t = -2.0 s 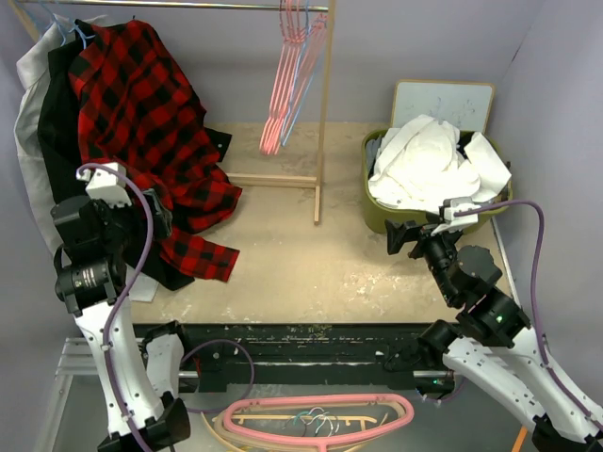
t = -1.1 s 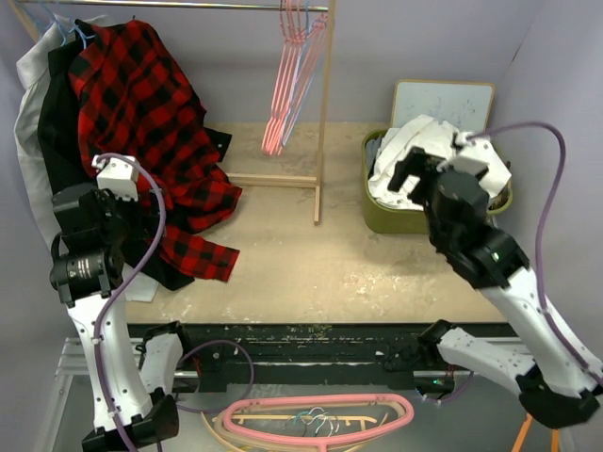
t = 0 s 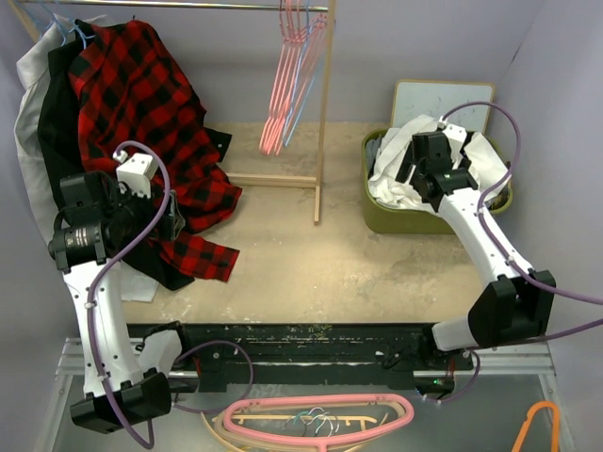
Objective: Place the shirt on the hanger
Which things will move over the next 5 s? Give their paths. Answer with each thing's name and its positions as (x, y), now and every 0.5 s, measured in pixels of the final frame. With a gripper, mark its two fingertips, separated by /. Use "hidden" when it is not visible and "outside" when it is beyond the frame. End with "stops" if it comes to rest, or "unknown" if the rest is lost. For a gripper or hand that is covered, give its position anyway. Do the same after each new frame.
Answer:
white shirt: (432, 168) (432, 168) (430, 168) (413, 176) (358, 215) (372, 225) (369, 227) (369, 228) (370, 228) (370, 228) (345, 226)
robot's left gripper: (148, 212)/(183, 220) (165, 203)/(195, 212) (172, 198)/(202, 211) (187, 207)/(212, 223) (202, 211)/(220, 232) (226, 213)/(238, 244) (283, 213)/(271, 245) (316, 204)/(302, 234) (323, 204)/(317, 218) (313, 216)/(313, 216) (256, 233)/(256, 233)
robot's right gripper: (411, 175)/(445, 187) (412, 175)/(439, 185) (422, 179)/(422, 179) (418, 102)/(418, 102) (321, 168)/(321, 168) (352, 175)/(352, 175) (357, 186)/(357, 186) (358, 201)/(358, 201) (360, 205)/(360, 205) (358, 202)/(358, 202) (305, 184)/(305, 184)

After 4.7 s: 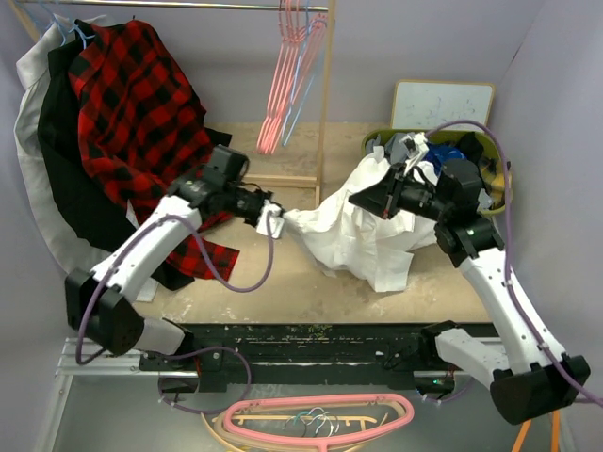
white shirt: (366, 228) (328, 225) (306, 214) (283, 223) (280, 234) (282, 230) (281, 228) (273, 228) (239, 235) (223, 249) (231, 258)
robot's left gripper: (290, 217)/(290, 217) (237, 245)/(237, 245) (206, 226)/(206, 226) (180, 192)/(180, 192) (191, 197)/(191, 197) (196, 180)/(196, 180) (197, 178)/(197, 178) (194, 180)/(194, 180) (141, 157)/(141, 157) (141, 171)/(141, 171) (195, 210)/(195, 210)
robot's right gripper: (350, 197)/(350, 197) (266, 170)/(266, 170) (200, 152)/(200, 152) (169, 152)/(169, 152) (273, 113)/(307, 89) (268, 304)/(287, 263) (258, 276)/(284, 249) (250, 273)/(250, 273) (188, 191)/(188, 191) (235, 209)/(235, 209) (286, 233)/(313, 217)

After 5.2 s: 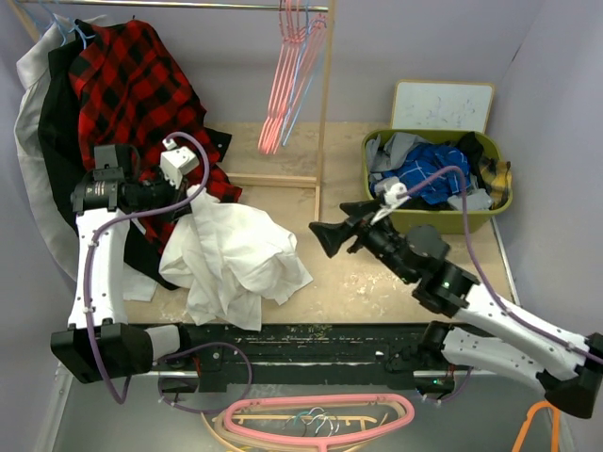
white shirt: (232, 260) (232, 260) (232, 258) (247, 244) (245, 249) (243, 249) (242, 248) (241, 246) (242, 248) stops
robot's left gripper: (195, 207)/(195, 207) (190, 205)/(190, 205) (189, 204)/(189, 204) (191, 205)/(191, 205) (196, 208)/(196, 208) (196, 207)/(196, 207) (182, 195)/(182, 195) (184, 194)/(184, 194) (191, 202)/(191, 202) (223, 227)/(223, 227) (211, 247)/(211, 247)
robot's right gripper: (308, 225)/(336, 206) (252, 312)/(274, 282) (268, 277)/(268, 277) (311, 190)/(311, 190) (288, 214)/(310, 200) (261, 270)/(285, 240) (234, 271)/(258, 246) (221, 251)/(244, 233) (240, 228)/(240, 228) (268, 206)/(268, 206) (281, 209)/(281, 209)

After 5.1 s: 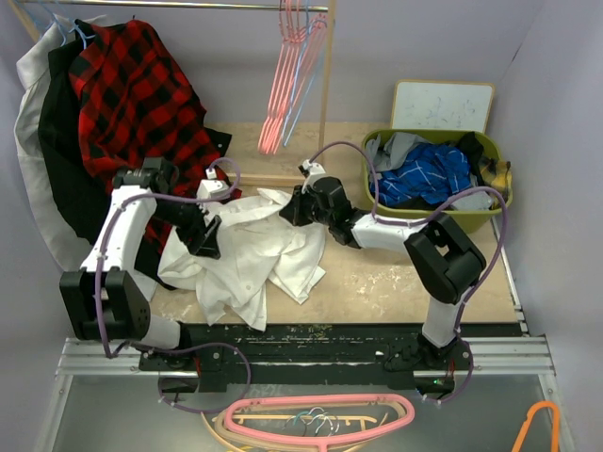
robot's left gripper: (210, 236)/(220, 256) (198, 201)/(215, 213) (205, 215)/(225, 232) (231, 241)/(243, 261) (226, 233)/(226, 233) (227, 217)/(227, 217) (220, 209)/(220, 209) (213, 208)/(213, 208) (207, 207)/(207, 207) stops
robot's right gripper: (282, 212)/(282, 212) (283, 212)/(283, 212) (285, 213)/(285, 213) (290, 221)/(290, 221) (290, 221)/(290, 221) (287, 207)/(290, 207) (304, 206)/(330, 199) (340, 84)/(367, 88) (294, 95)/(317, 97) (296, 95)/(319, 97) (296, 104)/(316, 105)

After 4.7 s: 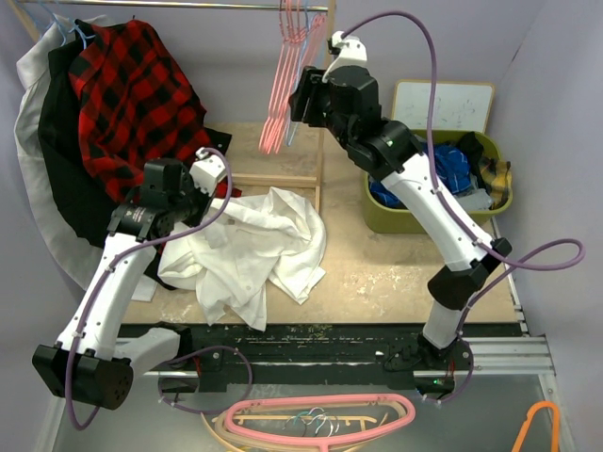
light blue wire hanger: (301, 80) (310, 80) (321, 78) (324, 120) (345, 187) (306, 225) (272, 230) (252, 226) (238, 225) (232, 231) (231, 230)
robot's left gripper: (207, 209)/(207, 209) (206, 211)/(206, 211) (208, 212)/(208, 212) (214, 222)/(214, 222) (215, 209)/(215, 209) (217, 195)/(217, 195) (217, 200)/(217, 200) (221, 205)/(221, 205) (211, 200)/(211, 200) (212, 200)/(212, 200) (220, 216)/(220, 216)
robot's right gripper: (292, 97)/(315, 98) (305, 105)/(320, 106) (319, 104)/(319, 104) (315, 123)/(315, 123) (369, 226)/(369, 226) (336, 275)/(336, 275) (306, 264)/(306, 264) (291, 253)/(291, 253) (261, 269)/(261, 269) (271, 263)/(271, 263) (260, 266)/(260, 266)

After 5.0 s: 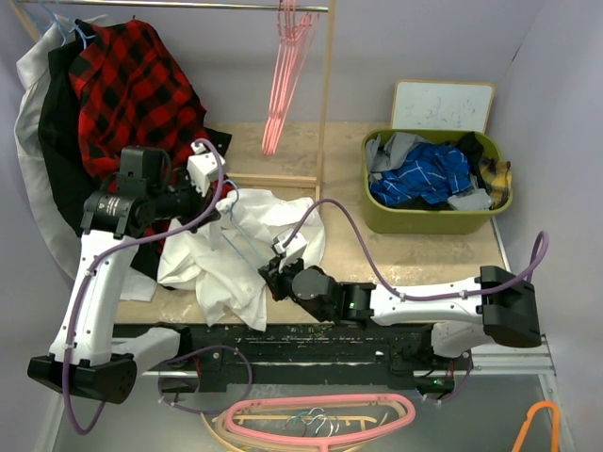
light blue wire hanger: (230, 231) (247, 226) (250, 228) (249, 228) (244, 228) (243, 225) (239, 225) stops
robot's left gripper: (220, 215)/(220, 215) (207, 218)/(220, 237) (209, 178)/(214, 201) (216, 168)/(214, 186) (231, 192)/(227, 205) (225, 193)/(225, 193) (220, 205)/(220, 205) (215, 195)/(221, 207) (208, 176)/(210, 212) (223, 178)/(215, 213) (220, 179)/(215, 201)
robot's right gripper: (260, 267)/(260, 267) (273, 263)/(273, 263) (281, 259)/(281, 259) (273, 262)/(273, 262) (271, 261)/(271, 261) (272, 256)/(272, 256) (261, 250)/(261, 250) (253, 254)/(253, 254) (260, 252)/(260, 252) stops

